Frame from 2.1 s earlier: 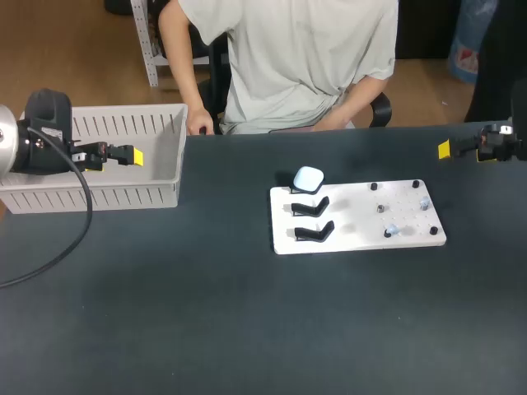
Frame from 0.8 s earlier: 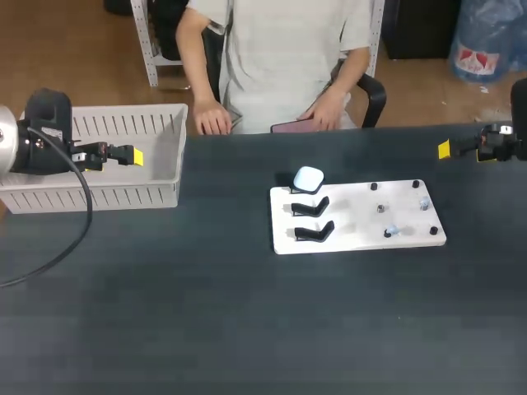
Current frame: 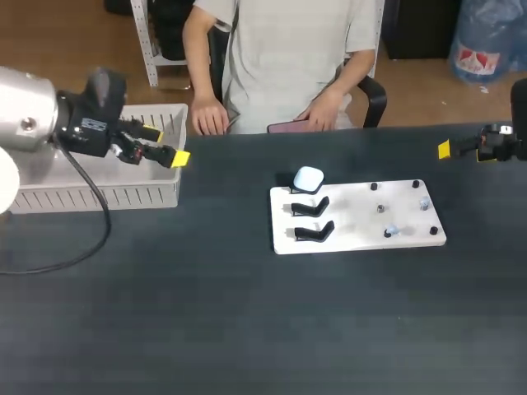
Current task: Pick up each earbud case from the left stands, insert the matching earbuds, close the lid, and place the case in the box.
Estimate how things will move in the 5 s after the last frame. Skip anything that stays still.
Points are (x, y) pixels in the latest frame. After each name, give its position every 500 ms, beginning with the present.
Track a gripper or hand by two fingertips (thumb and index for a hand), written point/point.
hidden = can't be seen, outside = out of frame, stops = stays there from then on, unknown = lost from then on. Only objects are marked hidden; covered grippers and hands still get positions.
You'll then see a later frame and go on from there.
robot's left gripper: (160, 136)/(184, 158) (215, 140)/(222, 174) (252, 156)/(253, 189) (275, 164)/(275, 195) (285, 165)/(286, 189) (295, 170)/(295, 187) (303, 174)/(304, 189) (307, 177)/(308, 191) (310, 178)/(310, 192) (310, 176)/(310, 189) (310, 178)/(310, 187)

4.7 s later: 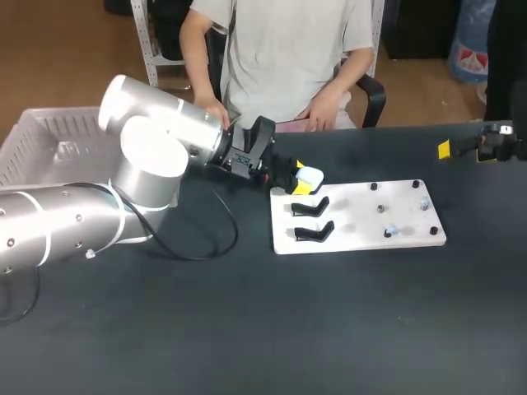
light blue earbud case: (308, 179) (309, 178) (300, 157) (291, 137) (289, 142) (288, 147) (290, 156) (292, 165) stops
hand on the left: (229, 123)/(224, 130) (229, 123)/(224, 130) (228, 123)/(224, 130) (228, 123)/(223, 130) (228, 123)/(223, 130) (234, 115)/(229, 124) (265, 82)/(258, 93) (295, 49)/(287, 62) outside outside outside
robot's left gripper: (310, 176)/(311, 188) (309, 178)/(310, 186) (304, 163)/(304, 170) (295, 136)/(295, 145) (292, 142)/(292, 152) (291, 143)/(292, 152) (296, 159)/(296, 169) (297, 166)/(297, 177) stops
robot's right gripper: (443, 154)/(479, 157) (443, 154)/(479, 157) (443, 154)/(479, 157) (443, 154)/(479, 157) (443, 154)/(479, 157) (443, 154)/(479, 157) (417, 159)/(452, 159) (376, 166)/(411, 162) (346, 178)/(381, 172) (320, 179)/(357, 173) (299, 179)/(336, 174)

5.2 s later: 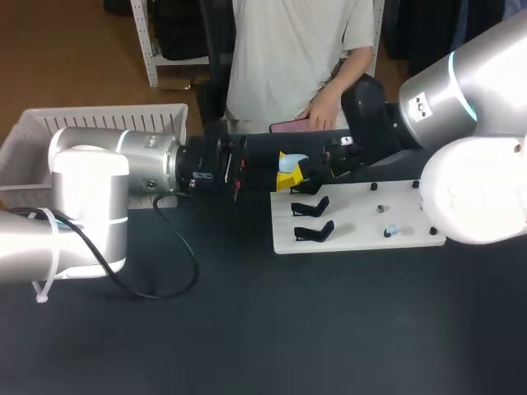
robot's right gripper: (298, 179)/(334, 173) (298, 176)/(334, 171) (298, 175)/(334, 171) (303, 158)/(339, 154) (347, 154)/(386, 145) (404, 180)/(451, 166) (413, 201)/(451, 186) (419, 202)/(438, 195) (419, 206)/(436, 200) (421, 207)/(437, 202) (423, 207)/(433, 204)

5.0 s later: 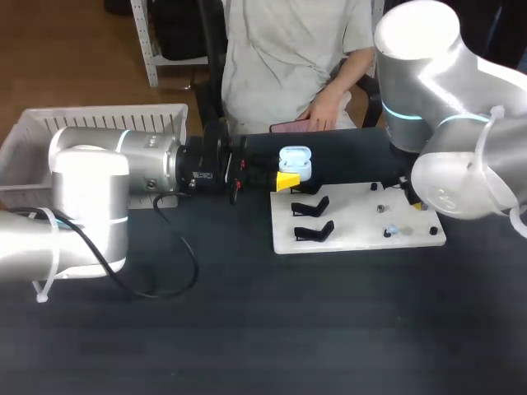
light blue earbud case: (295, 165) (295, 165) (295, 165) (295, 165) (295, 165) (295, 165) (295, 165) (295, 165) (296, 167) (299, 170) (304, 173)
light blue earbud: (424, 202) (424, 199) (413, 187) (385, 168) (353, 156) (337, 153) (333, 151) (329, 149) (325, 150) (322, 152) (320, 158)
robot's left gripper: (300, 166)/(299, 176) (300, 166)/(299, 176) (300, 166)/(299, 176) (300, 166)/(299, 176) (300, 166)/(299, 176) (300, 166)/(299, 176) (300, 166)/(299, 176) (300, 166)/(299, 176) (300, 166)/(299, 176) (303, 172)/(302, 182) (309, 175)/(308, 185)
robot's right gripper: (423, 207)/(433, 204) (424, 204)/(433, 201) (413, 190)/(422, 187) (387, 176)/(396, 173) (346, 159)/(356, 155) (337, 158)/(347, 154) (338, 151)/(348, 149) (325, 151)/(336, 152) (326, 155)/(336, 157) (320, 154)/(330, 156) (317, 160)/(326, 162)

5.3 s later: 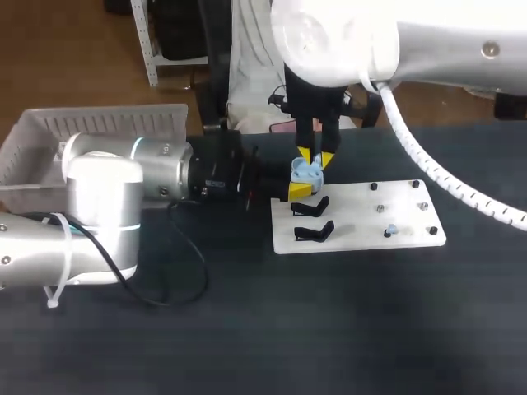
light blue earbud: (318, 161) (317, 164) (317, 166) (316, 167) (315, 168) (315, 170) (314, 174) stops
robot's right gripper: (316, 163)/(326, 165) (317, 168)/(326, 169) (315, 169)/(325, 171) (314, 170)/(323, 172) (313, 171)/(322, 173) (314, 173)/(324, 174) (313, 179)/(322, 180) (296, 161)/(336, 167) (343, 177)/(373, 180) (387, 201)/(416, 201) (403, 228)/(427, 225)

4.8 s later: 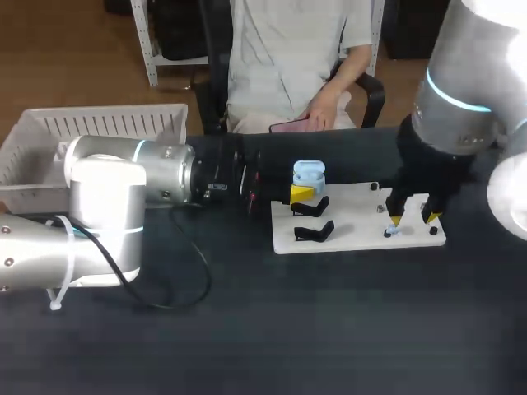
light blue earbud: (392, 230) (392, 230) (392, 230) (392, 230) (393, 230) (393, 230) (394, 227) (394, 220) (395, 212) (390, 199) (375, 176)
robot's right gripper: (399, 221)/(425, 219) (403, 233)/(425, 230) (392, 231)/(413, 230) (389, 230)/(407, 229) (388, 229)/(402, 229) (390, 230)/(402, 230) (390, 232)/(403, 232) (390, 232)/(398, 233) (389, 224)/(397, 224) (395, 196)/(404, 195) (370, 170)/(380, 168)

